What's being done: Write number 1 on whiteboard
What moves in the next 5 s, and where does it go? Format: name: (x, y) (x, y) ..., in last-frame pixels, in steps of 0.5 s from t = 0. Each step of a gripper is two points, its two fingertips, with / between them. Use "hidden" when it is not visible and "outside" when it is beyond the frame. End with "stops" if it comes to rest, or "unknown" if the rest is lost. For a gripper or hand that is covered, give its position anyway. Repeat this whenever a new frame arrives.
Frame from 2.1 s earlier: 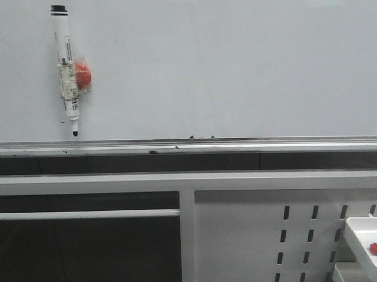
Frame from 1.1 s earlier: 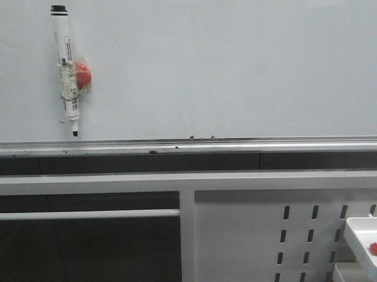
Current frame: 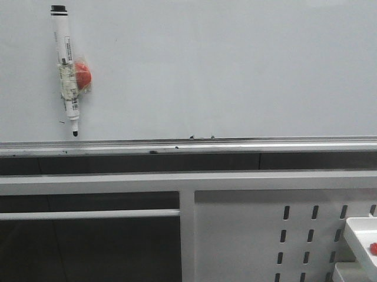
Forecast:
white marker with taped red magnet: (68, 70) (68, 70) (68, 70) (68, 70) (68, 70) (68, 70) (68, 70) (68, 70) (69, 70) (71, 68) (79, 61)
left gripper: outside outside outside outside outside outside (53, 76)/(23, 78) (76, 82)/(47, 83) (98, 88)/(72, 89) (117, 92)/(93, 93) (117, 86)/(101, 88)

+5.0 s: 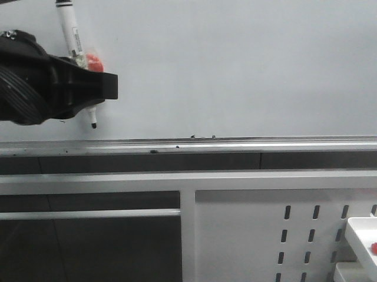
white marker with taped red magnet: (79, 61) (110, 5) (47, 14) (46, 13) (43, 20) (35, 38) (25, 52) hidden hidden hidden hidden
left gripper: (117, 86)/(101, 88) (127, 65)/(109, 60) (62, 82)/(45, 73) (61, 81)/(44, 72) (58, 87)/(40, 77) (51, 100)/(33, 87) outside outside outside outside outside

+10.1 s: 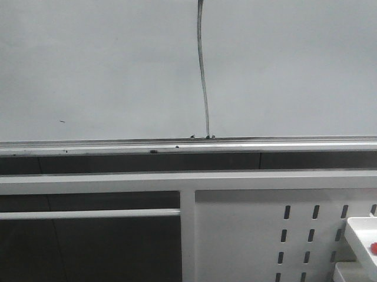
white marker with taped red magnet: hidden hidden (61, 2) (92, 17) (118, 22) (145, 27) (145, 34) (144, 27) (144, 19) (144, 12) (140, 13)
left gripper: outside outside outside (107, 10)/(101, 41) (142, 9)/(131, 47) (177, 8)/(161, 52) (162, 55)/(149, 63) (161, 52)/(145, 57) (161, 44)/(142, 50) (163, 36)/(139, 44) (172, 29)/(132, 44)

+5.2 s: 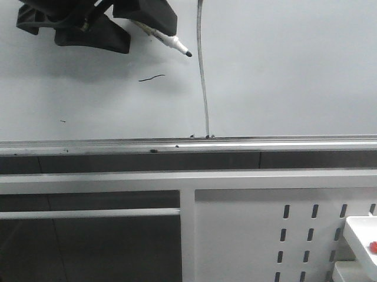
left gripper: (176, 26)/(129, 43) (100, 18)/(58, 22) outside outside outside outside outside outside outside outside outside

